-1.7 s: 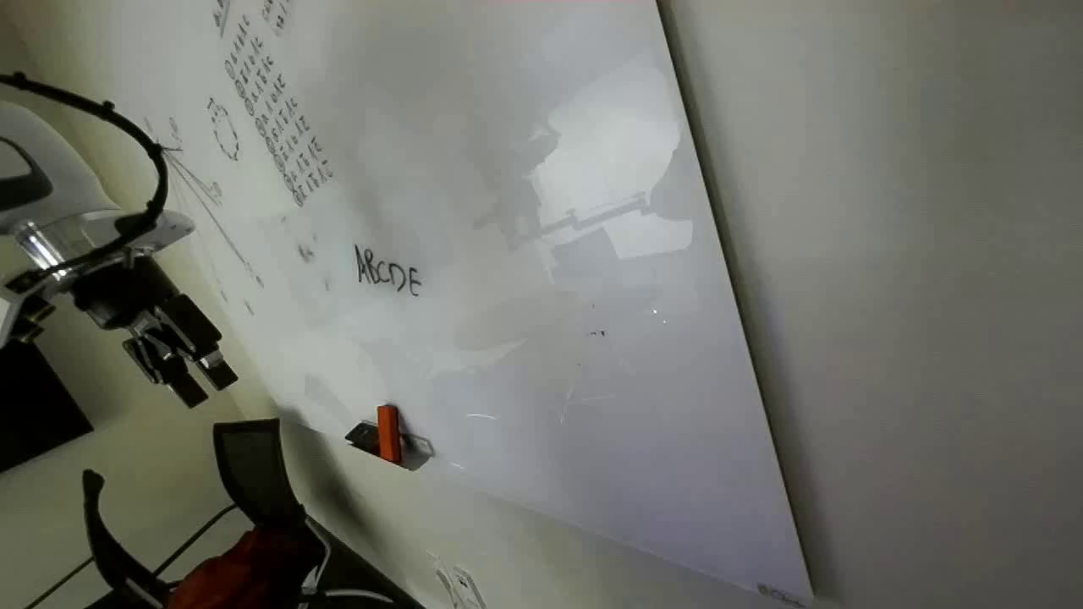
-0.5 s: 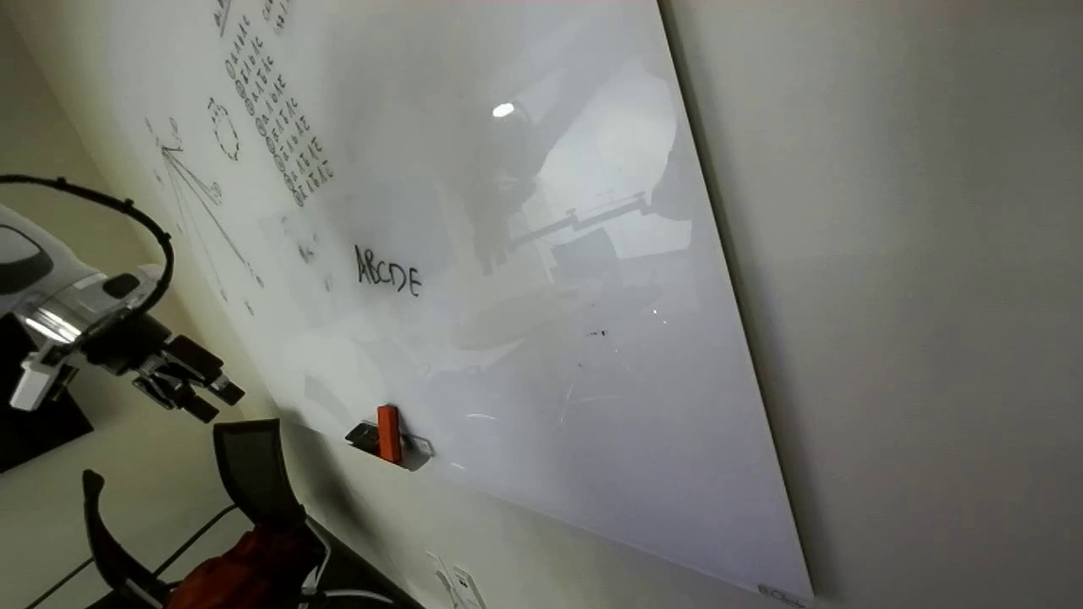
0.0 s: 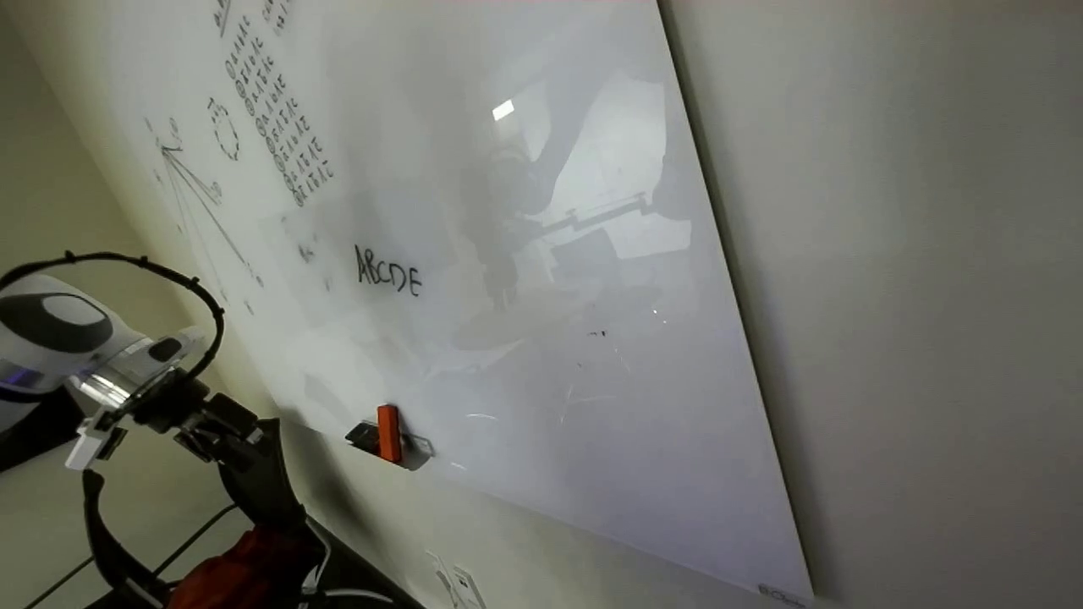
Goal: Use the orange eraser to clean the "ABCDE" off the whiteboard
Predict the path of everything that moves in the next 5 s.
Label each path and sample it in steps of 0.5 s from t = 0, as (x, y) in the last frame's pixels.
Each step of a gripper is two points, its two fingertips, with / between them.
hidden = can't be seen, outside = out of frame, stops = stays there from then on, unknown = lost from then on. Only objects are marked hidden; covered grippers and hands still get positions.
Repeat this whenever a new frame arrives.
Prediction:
gripper: (274, 450)/(251, 466) (276, 447)/(253, 465) (284, 467)/(270, 481) (319, 480)/(306, 483) (321, 477)/(309, 476) (334, 470)/(321, 458) (346, 443)/(328, 434) (347, 442)/(329, 433) (357, 443)/(339, 434) (375, 444)/(356, 436) (385, 438)/(367, 432)

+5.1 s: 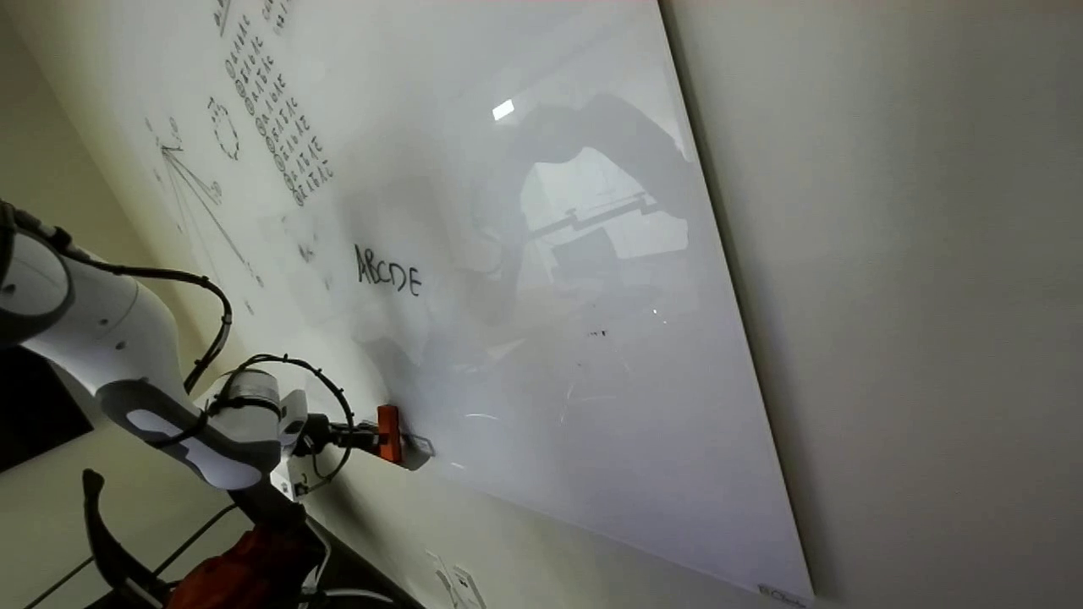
gripper: (388, 438)/(369, 433) (393, 439)/(374, 434) (393, 435)/(373, 432) (394, 432)/(374, 431) (394, 432)/(374, 431) (394, 431)/(381, 430) (393, 431)/(381, 430) (390, 427)/(382, 424) (382, 428)/(377, 420) (393, 431)/(387, 423) (404, 437)/(399, 428)

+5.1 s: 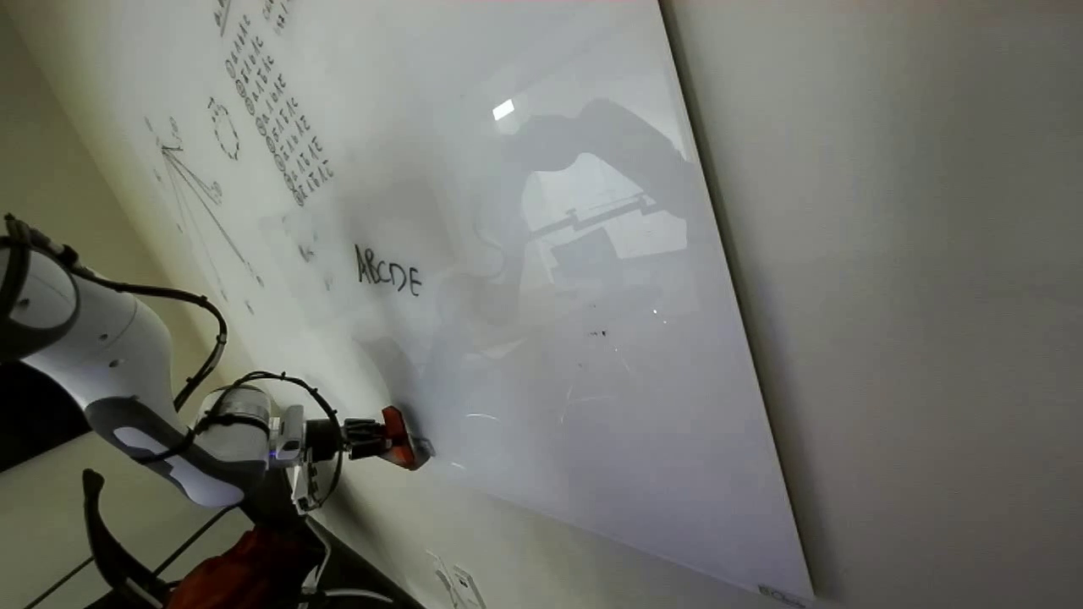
gripper: (405, 439)/(399, 430) (400, 444)/(392, 429) (397, 438)/(384, 429) (397, 429)/(375, 431) (396, 427)/(371, 437) (394, 427)/(371, 436) (401, 425)/(381, 426) (402, 426)/(383, 424) (403, 424)/(386, 423) (402, 424)/(391, 423) (394, 418)/(383, 416)

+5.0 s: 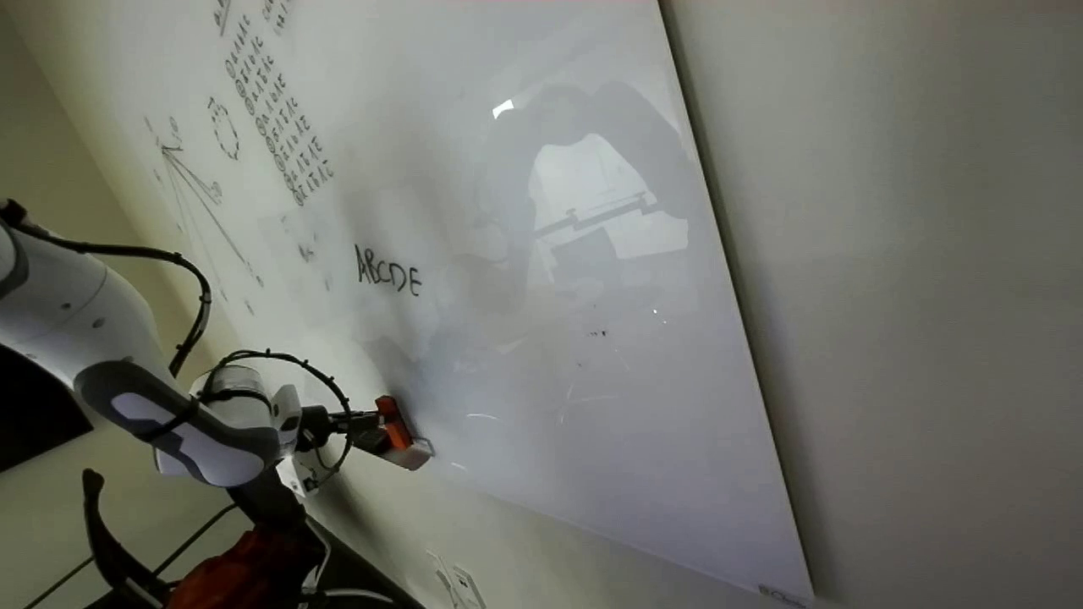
orange eraser: (393, 423) (372, 374) (362, 359) (352, 347) (345, 316) (331, 283) (332, 266) (347, 265) (372, 268) (404, 273) (419, 279)
gripper: (394, 418)/(383, 416) (371, 371)/(360, 368) (363, 339)/(352, 336) (355, 345)/(344, 339) (346, 313)/(334, 306) (332, 276)/(318, 271) (331, 257)/(317, 255) (343, 258)/(329, 254) (370, 261)/(358, 255) (402, 267)/(392, 258) (421, 273)/(413, 261)

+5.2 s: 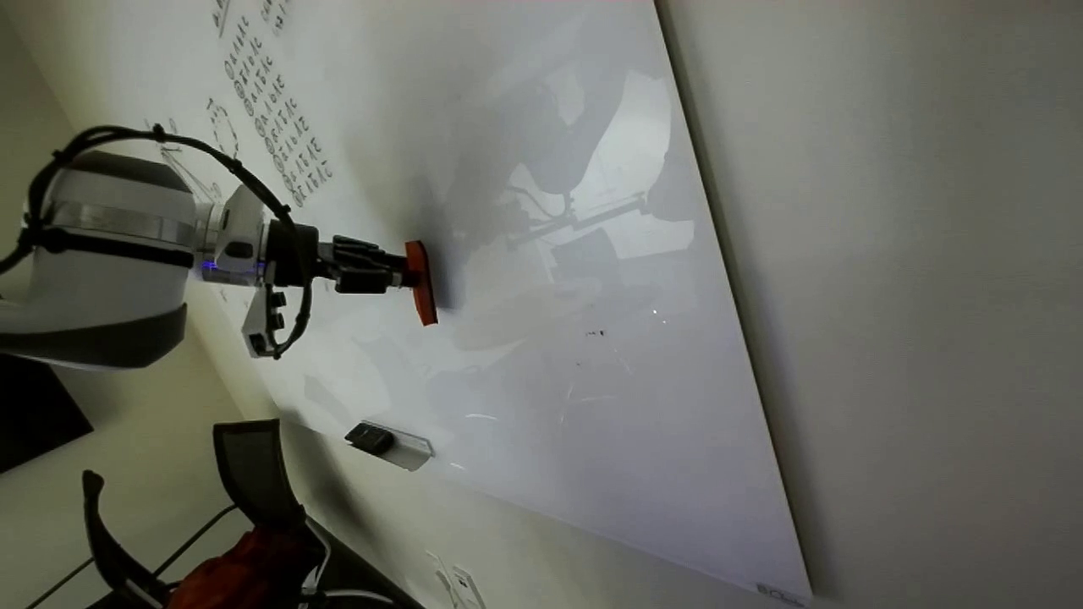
orange eraser: (421, 283) (401, 292) (377, 289) (352, 284) (340, 286) (343, 307) (357, 356) (366, 388) (370, 399) (378, 414) (386, 430)
gripper: (418, 277)/(411, 265) (400, 291)/(388, 278) (379, 288)/(364, 276) (353, 281)/(336, 270) (341, 281)/(324, 271) (347, 315)/(330, 306) (361, 361)/(347, 356) (371, 376)/(357, 375) (370, 391)/(356, 391) (378, 405)/(365, 404) (387, 422)/(374, 420)

